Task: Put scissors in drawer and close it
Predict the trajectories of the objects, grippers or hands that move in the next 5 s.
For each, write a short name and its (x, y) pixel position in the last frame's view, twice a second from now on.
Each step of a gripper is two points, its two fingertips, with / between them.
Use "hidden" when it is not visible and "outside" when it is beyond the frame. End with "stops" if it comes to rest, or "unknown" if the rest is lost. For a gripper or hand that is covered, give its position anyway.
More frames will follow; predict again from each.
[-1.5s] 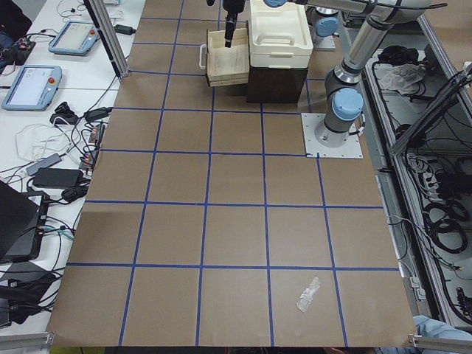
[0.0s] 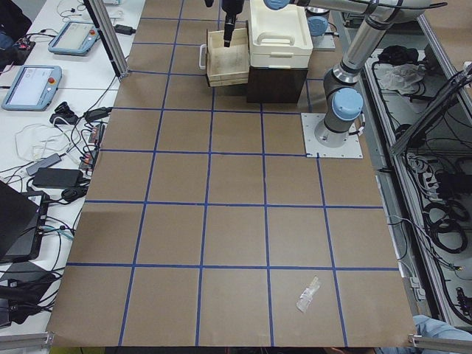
robot's right gripper: outside outside outside outside (218, 2)/(232, 1) (217, 5)/(230, 4) (219, 7)/(231, 7) (220, 8)/(229, 8) (220, 9)/(228, 9) (222, 9)/(227, 9) (220, 3)/(224, 3)

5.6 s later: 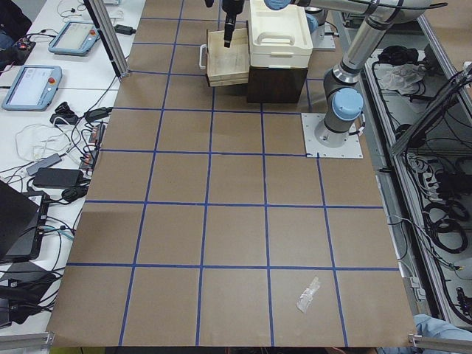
orange-handled scissors: hidden hidden hidden hidden hidden (224, 52) (228, 55) (232, 59) stops
robot's right gripper: outside outside outside (216, 12)/(222, 12) (215, 36)/(221, 36) (216, 48)/(222, 47) (220, 52)/(226, 52) (223, 55)/(229, 55) (225, 56)/(231, 56) (228, 58)/(234, 58) (221, 54)/(235, 53)

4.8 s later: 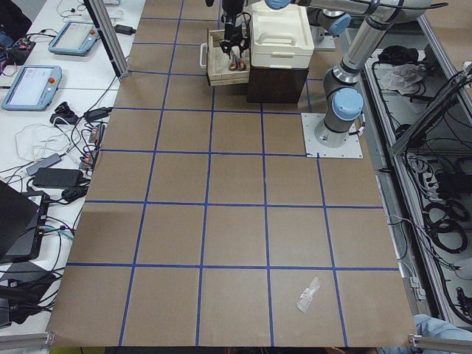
robot's left gripper: (227, 47)/(230, 32) (227, 47)/(230, 33) (224, 49)/(227, 34) (209, 52)/(212, 37) (193, 55)/(196, 41) (187, 59)/(189, 45) (185, 64)/(186, 51) (196, 70)/(198, 58) (201, 74)/(203, 62) (197, 72)/(198, 60) (198, 68)/(198, 56)
robot's right gripper: (226, 57)/(235, 57) (212, 45)/(229, 44) (209, 12)/(225, 9) outside outside outside outside stops

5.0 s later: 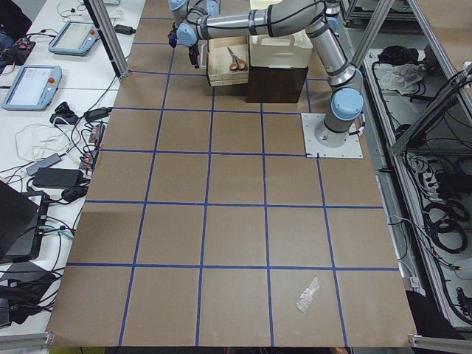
wooden drawer with white handle: (228, 57) (230, 57) (232, 56) (236, 56) (246, 56) (255, 55) (262, 55) stops
robot's left gripper: (198, 68)/(198, 56) (200, 71)/(200, 59) (204, 72)/(204, 60) (209, 67)/(209, 55) (218, 64)/(217, 53) (229, 66)/(228, 55) (237, 68)/(236, 57) (240, 67)/(239, 56) (231, 65)/(230, 53) (217, 52)/(218, 39) (215, 38)/(222, 25)

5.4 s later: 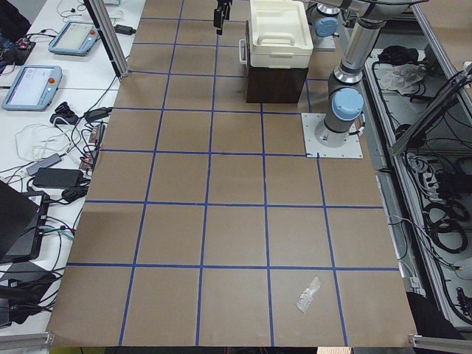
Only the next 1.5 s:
robot's left gripper: (219, 35)/(226, 21) (232, 46)/(235, 31) (233, 53)/(233, 37) (233, 52)/(232, 37)

